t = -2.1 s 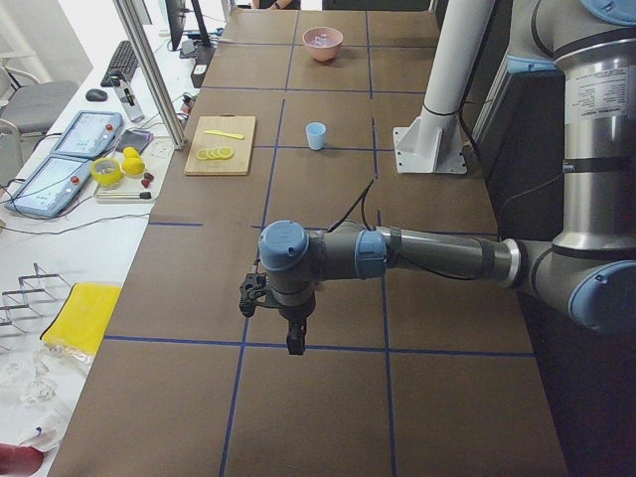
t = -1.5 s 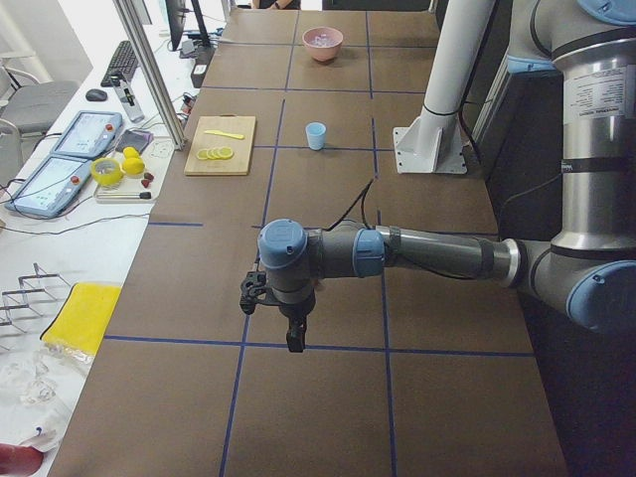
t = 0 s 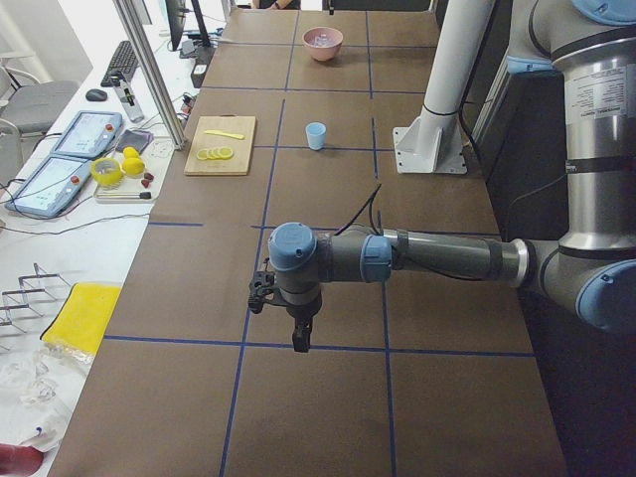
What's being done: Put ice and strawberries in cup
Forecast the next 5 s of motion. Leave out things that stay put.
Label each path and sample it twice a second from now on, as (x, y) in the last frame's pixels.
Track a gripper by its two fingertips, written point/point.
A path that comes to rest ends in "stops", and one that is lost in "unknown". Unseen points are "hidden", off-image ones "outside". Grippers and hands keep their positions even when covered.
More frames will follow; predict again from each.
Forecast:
robot's right gripper: (333, 17)/(331, 11) (330, 30)/(330, 23) (332, 38)/(334, 32) (332, 43)/(335, 35) (330, 46)/(333, 38) (327, 48)/(331, 40) (324, 49)/(329, 42) (323, 50)/(329, 42) stops

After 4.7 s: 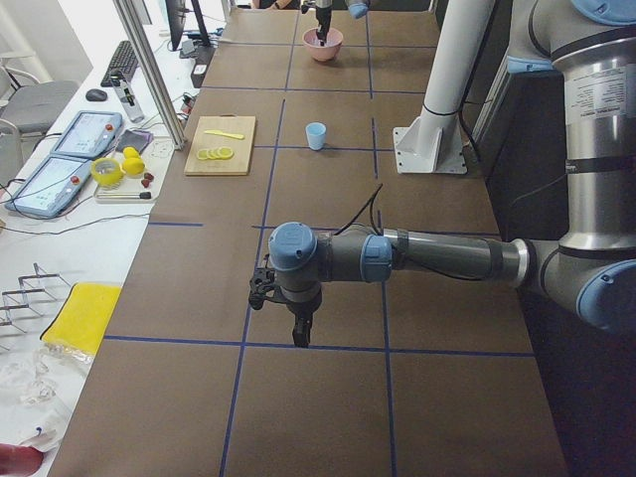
clear ice cube: (322, 44) (321, 56) (321, 68) (320, 82) (318, 104) (317, 121) (315, 123) hidden hidden hidden hidden
robot's right gripper: (324, 48)/(326, 46) (320, 42)/(322, 40) (316, 48)/(318, 47) (323, 95)/(326, 94) (321, 120)/(324, 119) (317, 125)/(320, 123) (316, 127)/(320, 124) (315, 127)/(322, 123) (313, 125)/(320, 121) (307, 96)/(320, 91) (312, 64)/(319, 57)

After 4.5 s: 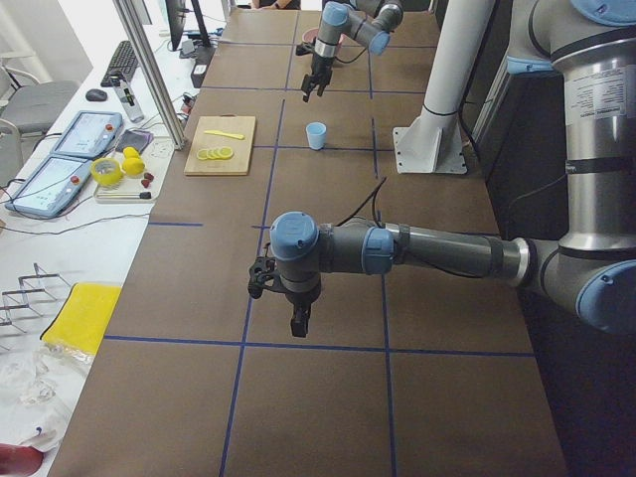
robot's right gripper: (307, 99)/(320, 94) (311, 66)/(319, 59) (317, 39)/(317, 30) (321, 28)/(316, 19) (326, 30)/(320, 22) (331, 36)/(325, 29) (333, 41)/(327, 33) (332, 44)/(326, 37) stops

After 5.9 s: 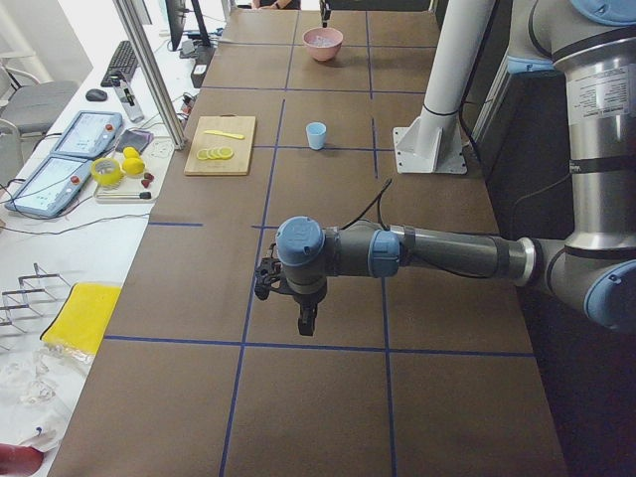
clear ice cube: (325, 26) (319, 57) (314, 89) (309, 114) (309, 118) (309, 122) (309, 124) hidden hidden hidden hidden
robot's right gripper: (325, 32)/(324, 30) (320, 58)/(321, 56) (318, 96)/(320, 94) (310, 120)/(312, 119) (315, 129)/(317, 127) (313, 130)/(318, 126) (308, 118)/(316, 113) (307, 80)/(315, 74) (312, 52)/(315, 45) (314, 41)/(317, 33) (318, 44)/(321, 35)

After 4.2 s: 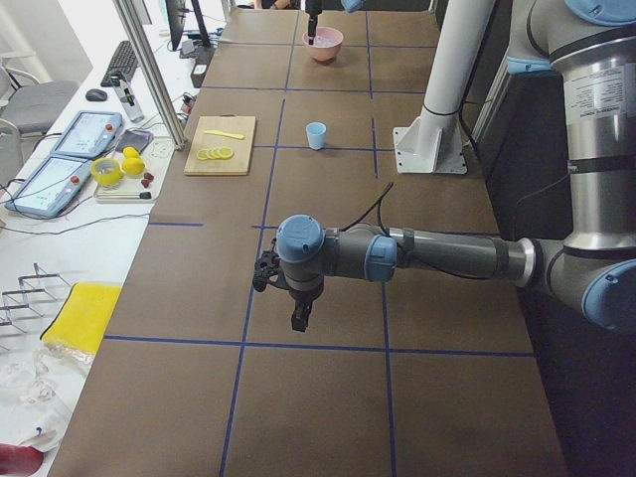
robot's right gripper: (313, 45)/(315, 38) (315, 42)/(319, 33) (318, 45)/(322, 36) (320, 46)/(324, 37) (321, 46)/(325, 38) (321, 47)/(324, 40) (321, 47)/(324, 40) (321, 46)/(323, 41) (321, 45)/(322, 42) (319, 40)/(320, 38) (314, 30)/(315, 29)

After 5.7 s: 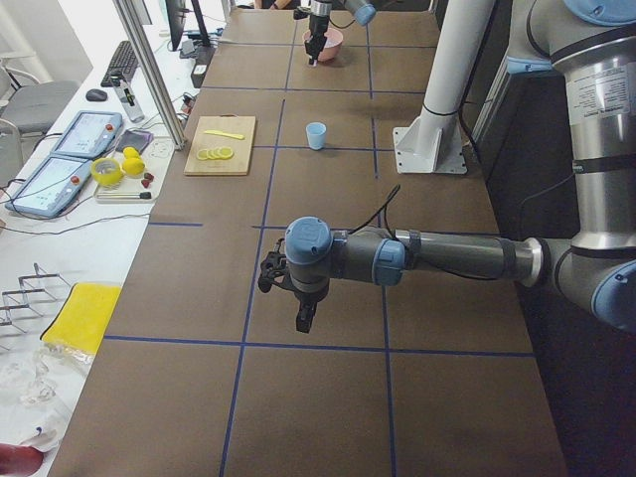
clear ice cube: (312, 63) (314, 90) (315, 116) (316, 121) (317, 124) hidden hidden hidden hidden hidden hidden
robot's left gripper: (307, 326)/(317, 292) (307, 326)/(317, 292) (307, 326)/(317, 292) (307, 326)/(317, 292) (308, 326)/(317, 292) (309, 325)/(315, 291) (310, 313)/(314, 281) (313, 296)/(315, 268) stops
robot's right gripper: (315, 80)/(318, 78) (318, 108)/(322, 107) (314, 120)/(318, 119) (316, 127)/(320, 125) (315, 129)/(323, 125) (313, 111)/(324, 107) (318, 68)/(328, 62) (320, 41)/(326, 33) (321, 36)/(326, 28) stops

